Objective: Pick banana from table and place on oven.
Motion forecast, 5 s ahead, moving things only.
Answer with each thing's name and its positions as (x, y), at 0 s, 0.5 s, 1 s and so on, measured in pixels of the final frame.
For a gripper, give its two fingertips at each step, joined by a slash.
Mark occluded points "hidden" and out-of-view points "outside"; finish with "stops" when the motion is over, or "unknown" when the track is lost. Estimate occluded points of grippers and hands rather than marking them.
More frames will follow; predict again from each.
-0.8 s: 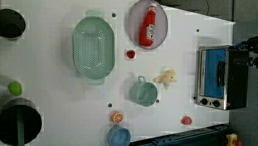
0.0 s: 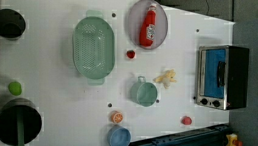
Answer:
peeled toy banana: (166, 78) (166, 78) (166, 78) (167, 78) (171, 76) (176, 74) (190, 70) (230, 62) (252, 67) (247, 77) (241, 77)
robot gripper: outside (204, 67)/(215, 82) (176, 75)/(187, 88) (166, 75)/(177, 87) (168, 75)/(178, 84) (171, 75)/(180, 81) (182, 72)/(192, 77) (222, 63)/(232, 68) (246, 66)/(256, 71) (241, 77)/(251, 82) (236, 75)/(246, 82)

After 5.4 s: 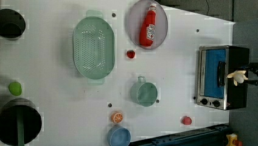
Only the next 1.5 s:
robot gripper: (236, 68)/(244, 81) (235, 64)/(244, 79) (233, 60)/(244, 76) (232, 57)/(243, 73)

